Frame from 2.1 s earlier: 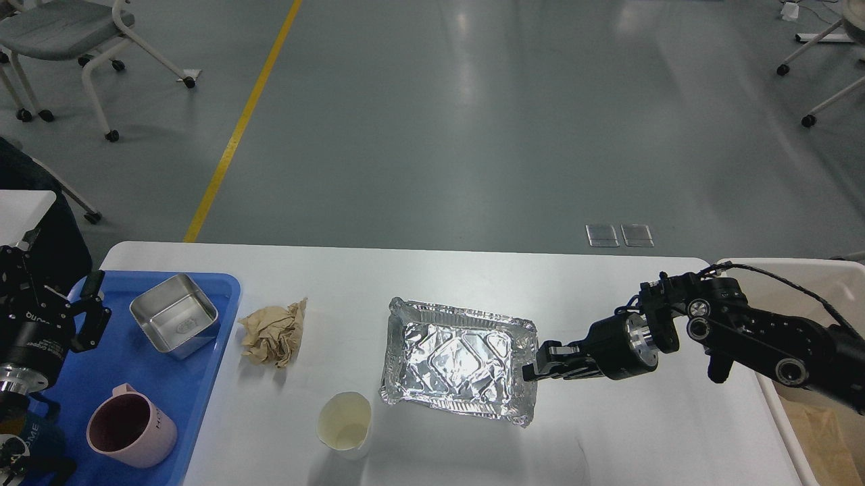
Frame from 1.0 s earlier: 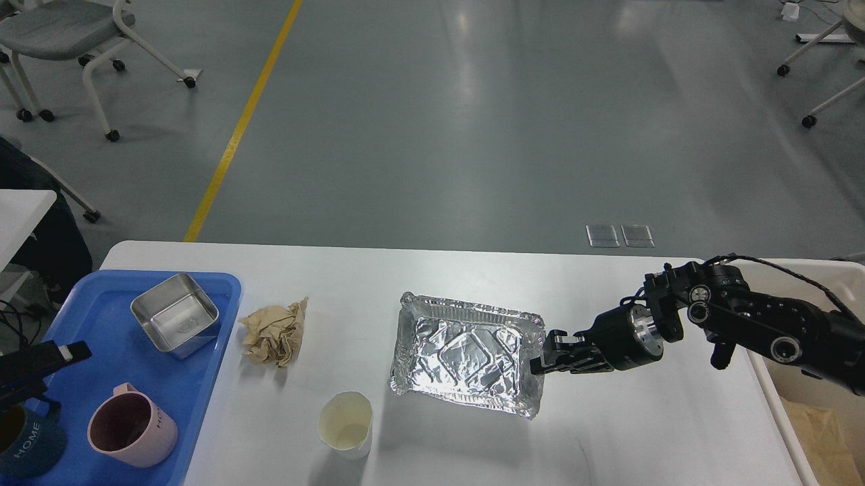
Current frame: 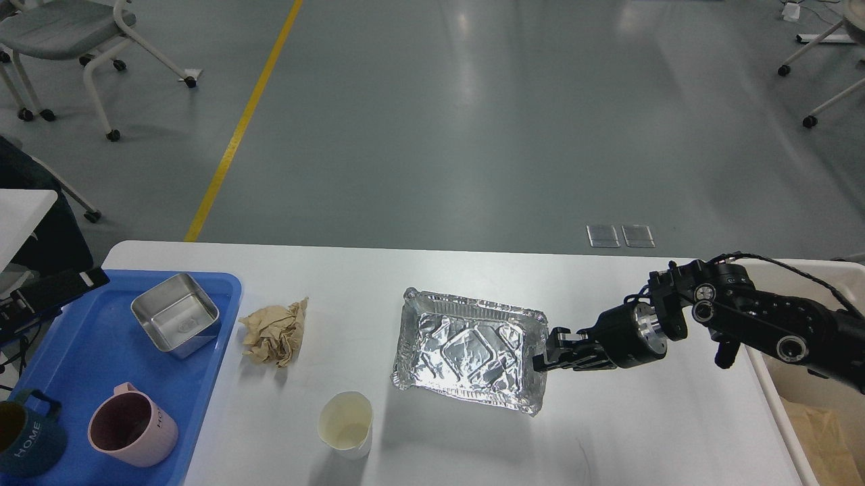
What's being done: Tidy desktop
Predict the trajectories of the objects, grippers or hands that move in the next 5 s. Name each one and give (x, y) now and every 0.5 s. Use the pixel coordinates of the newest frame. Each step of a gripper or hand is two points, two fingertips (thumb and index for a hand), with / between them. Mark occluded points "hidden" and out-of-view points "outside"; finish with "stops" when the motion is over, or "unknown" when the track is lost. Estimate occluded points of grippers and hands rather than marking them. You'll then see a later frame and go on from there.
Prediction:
aluminium foil tray: (470, 351) (472, 350) (468, 351) (470, 351) (470, 352) (471, 352) (472, 353) (473, 350) (472, 356) (462, 369) (451, 385)
white paper cup: (346, 425) (346, 425) (346, 425) (346, 425) (346, 425) (345, 427) (326, 425) (289, 405) (276, 349) (336, 336) (391, 340)
robot's left gripper: (101, 275)/(56, 305) (147, 289)/(107, 318) (230, 335)/(191, 357) (318, 382)/(278, 393) (323, 403)/(286, 412) (338, 424)/(316, 429) (325, 440)/(325, 440) (299, 407)/(299, 407) (244, 342)/(244, 342) (310, 284)/(310, 285) (365, 340)/(364, 340)
robot's right gripper: (529, 364)/(529, 364) (530, 362)/(530, 362) (528, 364)/(528, 364) (529, 364)/(529, 364) (528, 364)/(528, 364) (530, 368)/(530, 368) (530, 366)/(530, 366) (530, 365)/(530, 365) (532, 370)/(532, 370) (526, 389)/(526, 389) (513, 393)/(513, 393)

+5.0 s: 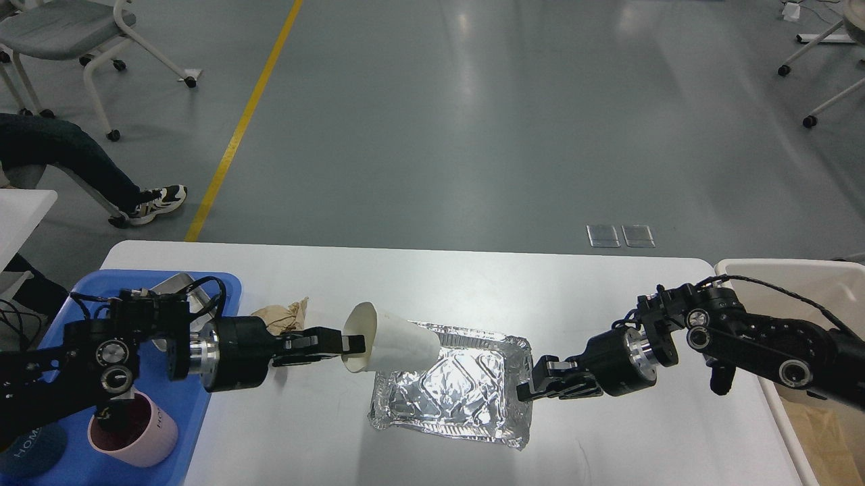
aluminium foil tray: (451, 385) (447, 383) (441, 389) (447, 393) (453, 394) (458, 392) (485, 380) (472, 376) (464, 377) stops
white paper cup: (391, 340) (433, 368) (455, 395) (442, 398) (442, 409) (446, 406) (472, 393) (459, 389) (452, 391) stops
robot's left gripper: (364, 340)/(363, 340) (409, 362)/(403, 364) (452, 346)/(424, 354) (434, 301)/(408, 315) (325, 259)/(302, 279) (130, 240)/(106, 275) (73, 293)/(53, 334) (134, 290)/(116, 327) (221, 302)/(196, 334) (257, 294)/(229, 322) (294, 306)/(262, 327)
robot's right gripper: (513, 393)/(513, 393) (510, 395)/(510, 395) (506, 398)/(506, 398) (510, 400)/(510, 400) (513, 404)/(513, 404) (518, 403)/(518, 403) (546, 389)/(546, 389) (533, 386)/(533, 386) (526, 388)/(526, 388) stops

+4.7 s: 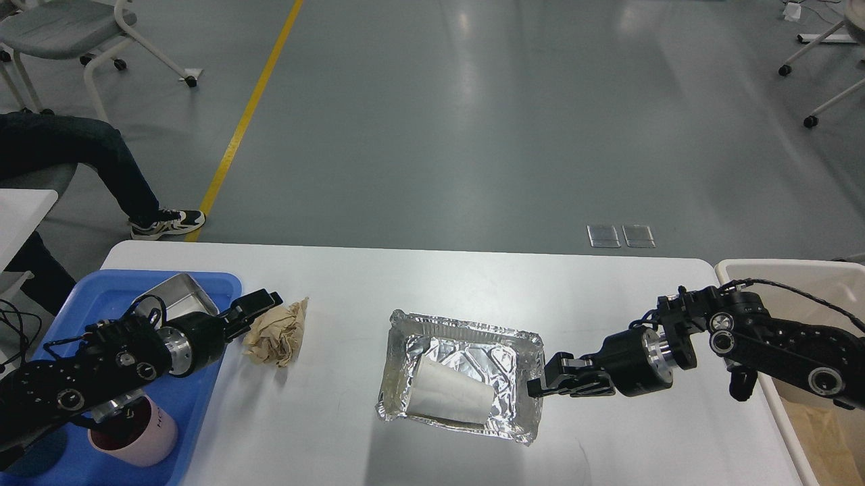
crumpled brown paper: (273, 333) (274, 333) (275, 333) (276, 334) (275, 323) (274, 302) (250, 275) (167, 258) (144, 247) (336, 230) (421, 251)
robot's left gripper: (275, 296)/(246, 321) (293, 307)/(260, 328) (279, 313)/(246, 330) (287, 324)/(262, 334) (284, 342)/(271, 346) (283, 331)/(283, 331) (252, 287)/(252, 287) (136, 263)/(135, 264) (122, 258)/(120, 260) (337, 240)/(335, 241) (415, 258)/(412, 258)

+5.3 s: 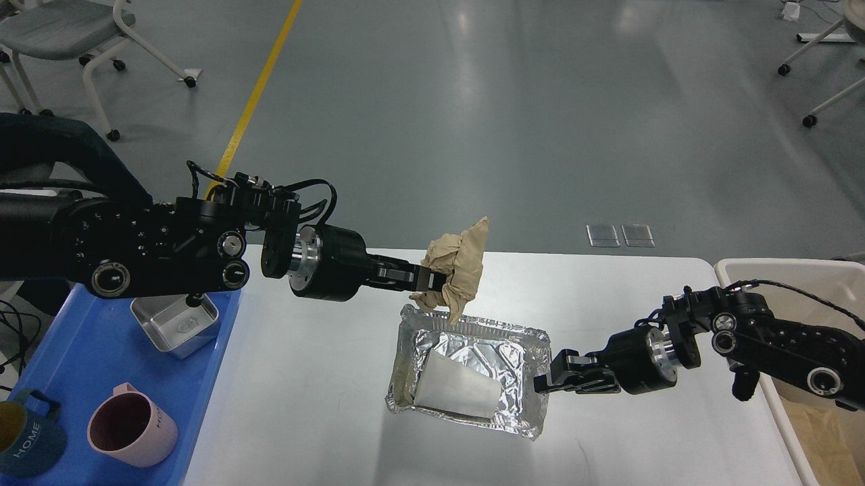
aluminium foil tray: (468, 373) (465, 371) (466, 370) (468, 365) (477, 364) (520, 343) (571, 315) (680, 277) (824, 273) (863, 336) (775, 368)
white paper cup: (457, 386) (456, 386) (456, 385) (456, 380) (460, 379) (498, 352) (547, 317) (650, 273) (793, 259) (857, 325) hidden
crumpled brown paper: (454, 270) (487, 315) (499, 338) (515, 355) (524, 360) (564, 341) (616, 317) (721, 289) (841, 309) hidden hidden
seated person's hand: outside outside outside outside outside outside outside outside (23, 132)/(30, 154) (32, 131)/(39, 154) (42, 127)/(41, 151)
robot's left gripper: (441, 273)/(438, 273) (477, 325)/(474, 324) (499, 351)/(487, 345) (491, 353)/(463, 339) (499, 269)/(460, 264) (341, 148)/(327, 189) (285, 193)/(286, 239) (254, 189)/(264, 236) (162, 206)/(212, 239) (143, 214)/(201, 238) (148, 203)/(205, 228)
robot's right gripper: (530, 384)/(530, 384) (526, 384)/(526, 384) (526, 380)/(526, 380) (528, 375)/(528, 375) (534, 377)/(534, 377) (564, 367)/(564, 367) (612, 343)/(612, 343) (716, 322)/(716, 322) (845, 325)/(845, 325) outside outside

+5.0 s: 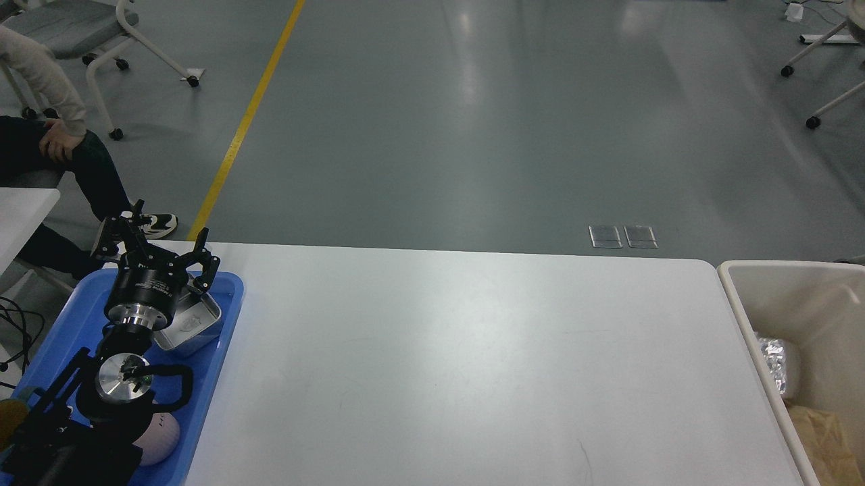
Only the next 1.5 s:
seated person's hand: (42, 127)/(41, 151) (54, 132)/(51, 154) (65, 138)/(61, 158) (74, 140)/(69, 161)
robot's left gripper: (147, 202)/(205, 228) (145, 204)/(202, 230) (141, 204)/(200, 228) (126, 206)/(188, 230)
robot's right gripper: outside (817, 162)/(768, 203) (702, 152)/(642, 168) (670, 186)/(610, 205)

